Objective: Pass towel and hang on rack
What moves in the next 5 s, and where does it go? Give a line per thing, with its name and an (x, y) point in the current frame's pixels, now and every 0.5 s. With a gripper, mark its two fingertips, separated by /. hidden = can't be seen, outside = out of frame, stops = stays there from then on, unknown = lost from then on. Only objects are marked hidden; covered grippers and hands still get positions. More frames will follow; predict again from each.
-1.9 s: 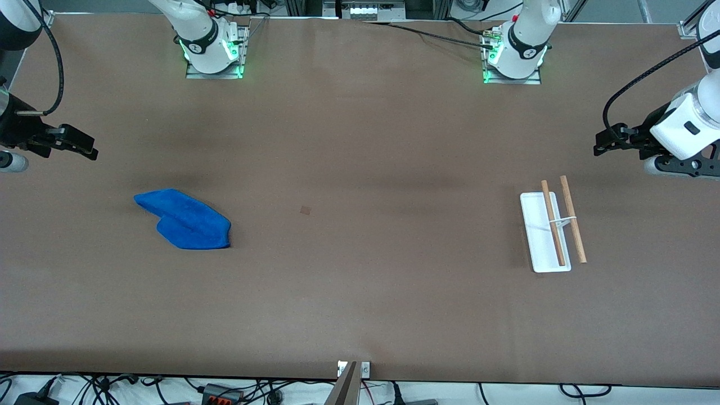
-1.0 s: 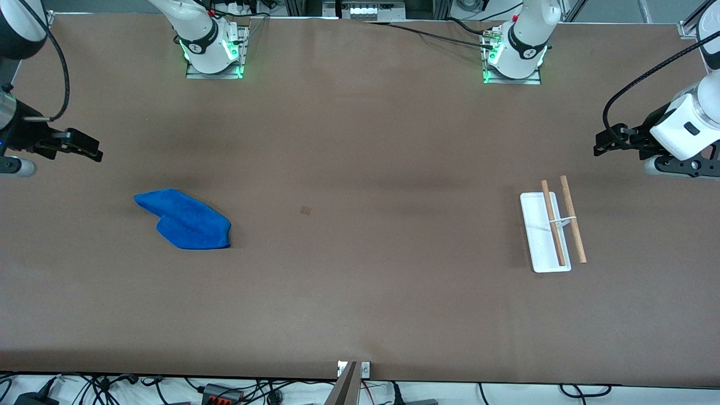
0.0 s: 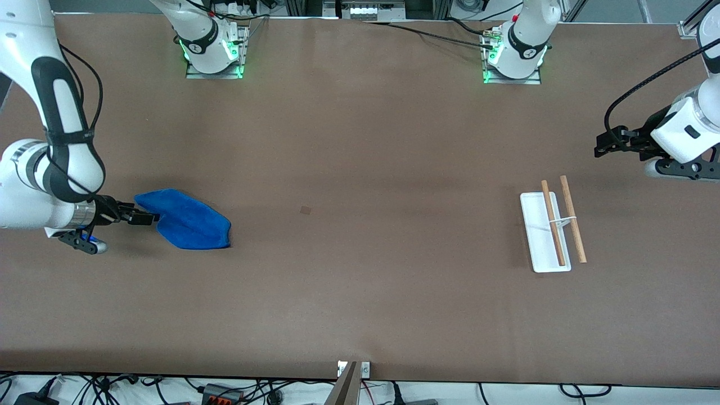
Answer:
blue towel: (188, 220) (188, 220) (188, 220) (189, 220) (189, 220) (187, 232) (292, 210) (383, 185) (420, 165) (422, 168) (422, 172)
robot's left gripper: (597, 153)/(638, 157) (596, 156)/(637, 160) (597, 155)/(638, 158) (595, 154)/(636, 158) (595, 154)/(636, 157) (593, 153)/(634, 157) (592, 148)/(632, 152) (529, 169)/(551, 192) (469, 169)/(474, 203) (440, 164)/(442, 199) (431, 173)/(434, 207)
robot's right gripper: (133, 207)/(156, 217) (154, 217)/(171, 230) (158, 221)/(174, 232) (165, 226)/(167, 228) (169, 223)/(170, 223) (163, 210)/(163, 210) (271, 182)/(271, 181) (384, 147)/(384, 146) (417, 134)/(418, 133) (425, 136)/(425, 135) (425, 138)/(425, 137)

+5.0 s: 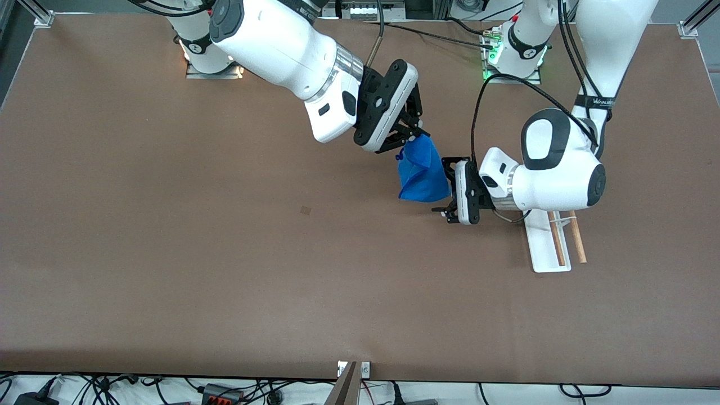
blue towel: (422, 172) (415, 174) (417, 182) (454, 215) (503, 225) (539, 228) (555, 230) stops
robot's left gripper: (431, 173)/(434, 207) (414, 186)/(415, 196) (418, 195)/(418, 196) (452, 205)/(452, 206) (514, 208)/(515, 208) (560, 213)/(560, 214) (582, 216)/(583, 217) (596, 216)/(597, 217) (597, 217)/(598, 218) (589, 212)/(598, 227) (600, 204)/(614, 231)
robot's right gripper: (425, 138)/(425, 137) (424, 140)/(425, 139) (421, 145)/(423, 141) (395, 169)/(419, 137) (290, 199)/(328, 177) (183, 219)/(222, 218) (140, 221)/(179, 225) (43, 203)/(85, 212) (38, 180)/(80, 187) (48, 160)/(90, 164) (53, 153)/(94, 157)

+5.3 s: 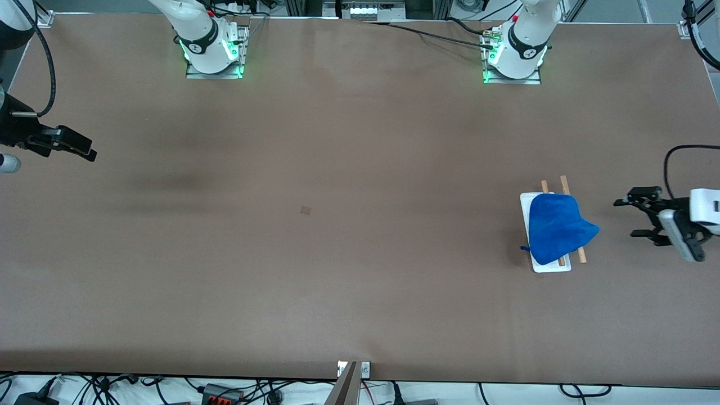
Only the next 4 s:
robot's left gripper: (616, 204)/(631, 232) (650, 189)/(672, 218) (634, 186)/(662, 212) (629, 185)/(667, 203) (614, 158)/(656, 161) (609, 152)/(652, 153) stops

